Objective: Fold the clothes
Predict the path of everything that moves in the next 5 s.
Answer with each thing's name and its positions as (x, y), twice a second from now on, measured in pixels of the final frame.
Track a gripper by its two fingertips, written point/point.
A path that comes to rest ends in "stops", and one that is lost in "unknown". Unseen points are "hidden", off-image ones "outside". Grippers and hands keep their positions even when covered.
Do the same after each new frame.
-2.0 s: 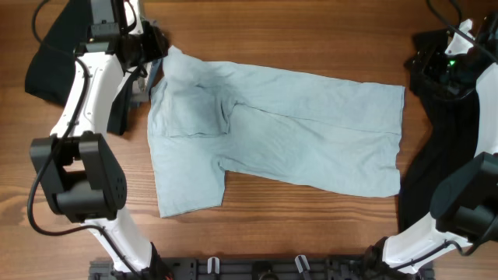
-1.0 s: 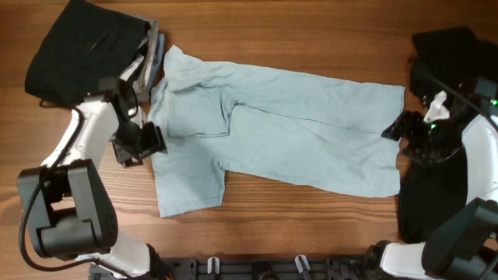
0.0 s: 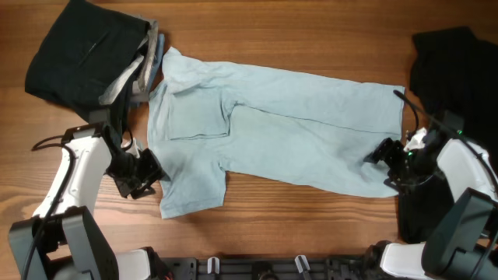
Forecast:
light blue T-shirt: (269, 131) (275, 135) (279, 135) (281, 136) (279, 137) (277, 138) (276, 138) (277, 131) (279, 119) (281, 115) (282, 114)
robot's left gripper: (156, 191)/(169, 181) (155, 188)/(169, 177) (166, 198)/(180, 186) (169, 200)/(181, 191) (165, 193)/(165, 192) (157, 187)/(157, 187) (156, 183)/(156, 183) (151, 164)/(151, 164) (164, 117)/(164, 117) (177, 102)/(177, 102) (173, 91)/(173, 91)
robot's right gripper: (365, 160)/(384, 181) (393, 187)/(393, 188) (402, 177)/(404, 180) (401, 174)/(403, 176) (398, 177)/(400, 180) (396, 170)/(408, 183) (382, 189)/(385, 193) (401, 173)/(401, 173) (403, 143)/(403, 144) (401, 133)/(402, 134) (391, 117)/(393, 119)

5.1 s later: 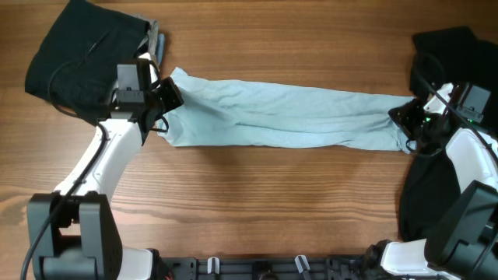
light blue T-shirt: (282, 114) (284, 114) (272, 122) (254, 133) stops
robot's left gripper: (171, 91)/(176, 89) (160, 130)/(182, 121) (168, 144)/(168, 144) (134, 170)/(150, 159) (125, 155)/(146, 140) (124, 154)/(147, 138) (124, 153)/(147, 137) (124, 153)/(147, 137) (123, 153)/(147, 136) (126, 151)/(149, 135) (145, 149)/(168, 137)
robot's right gripper: (390, 110)/(396, 117) (389, 132)/(404, 152) (388, 136)/(403, 156) (366, 133)/(381, 146) (346, 128)/(359, 135) (344, 115)/(344, 115) (343, 97)/(357, 105) (340, 126)/(350, 131) (359, 113)/(360, 113) (376, 98)/(386, 106) (350, 119)/(361, 127)

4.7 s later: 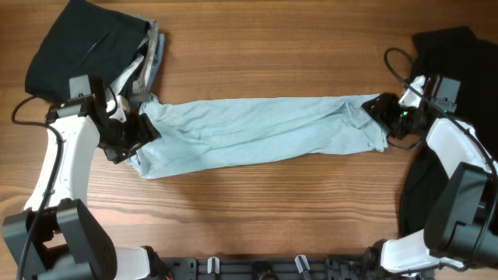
robot's left gripper: (136, 150)/(158, 136) (148, 148)/(171, 137) (148, 145)/(171, 134) (148, 144)/(171, 133) (148, 146)/(171, 135) (160, 166)/(181, 160) (165, 163)/(172, 160) (172, 167)/(173, 167) (167, 147)/(170, 145) (162, 158)/(175, 152) (169, 158)/(169, 158)
robot's right gripper: (363, 106)/(373, 115) (354, 114)/(357, 117) (354, 115)/(364, 118) (369, 104)/(369, 104) (369, 93)/(385, 98) (360, 99)/(377, 104) stops

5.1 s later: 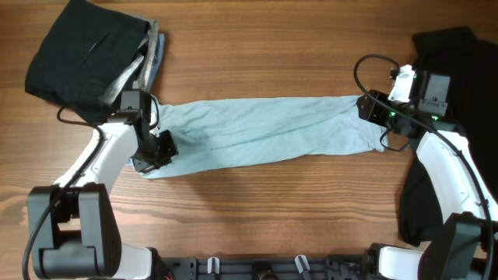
robot's left gripper: (169, 160)/(169, 160) (174, 107)/(174, 107) (158, 145)/(172, 139) (166, 143)/(173, 140) (173, 122)/(173, 122) (161, 135)/(181, 128) (176, 137)/(184, 132) (160, 140)/(170, 131) (163, 151)/(177, 139) (172, 145)/(183, 135) (180, 130)/(180, 130)

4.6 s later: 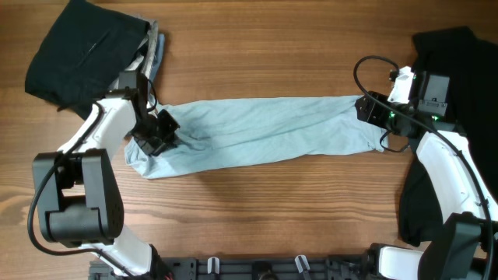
light blue T-shirt: (253, 133) (253, 133) (253, 133) (253, 133) (253, 133) (253, 133) (253, 133) (244, 136) (235, 138) (230, 141) (247, 141)
robot's left gripper: (177, 145)/(179, 142) (184, 128)/(184, 128) (192, 112)/(192, 112) (183, 127)/(191, 123) (170, 148)/(171, 148) (154, 86)/(156, 85) (166, 142)/(168, 141) (135, 160)/(135, 160) (116, 165)/(117, 164) (116, 166)/(128, 150) (88, 137)/(101, 123)
robot's right gripper: (357, 103)/(376, 110) (356, 103)/(377, 110) (356, 103)/(377, 109) (356, 103)/(377, 109) (356, 102)/(377, 109) (356, 102)/(377, 109) (356, 102)/(378, 109) (356, 107)/(380, 116) (360, 117)/(377, 125) (341, 125)/(359, 132) (371, 126)/(371, 126)

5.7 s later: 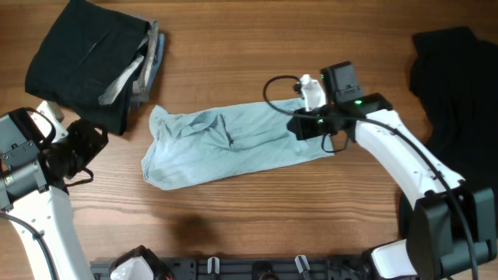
light blue T-shirt: (233, 142) (227, 143) (227, 143) (227, 143) (227, 143) (227, 143) (227, 143) (229, 144) (230, 144) (232, 148) (235, 152)
robot's left gripper: (91, 142)/(104, 128) (91, 143)/(105, 129) (92, 144)/(106, 130) (92, 146)/(107, 130) (131, 148)/(155, 134) (128, 150)/(156, 134) (142, 150)/(170, 137) (173, 146)/(183, 144) (142, 157)/(166, 145) (183, 151)/(192, 148) (165, 146)/(165, 146)
robot's right gripper: (287, 126)/(288, 126) (257, 126)/(261, 123) (281, 123)/(281, 123) (218, 121)/(219, 121) (257, 146)/(257, 146) (268, 129)/(269, 129) (308, 114)/(309, 115) stops

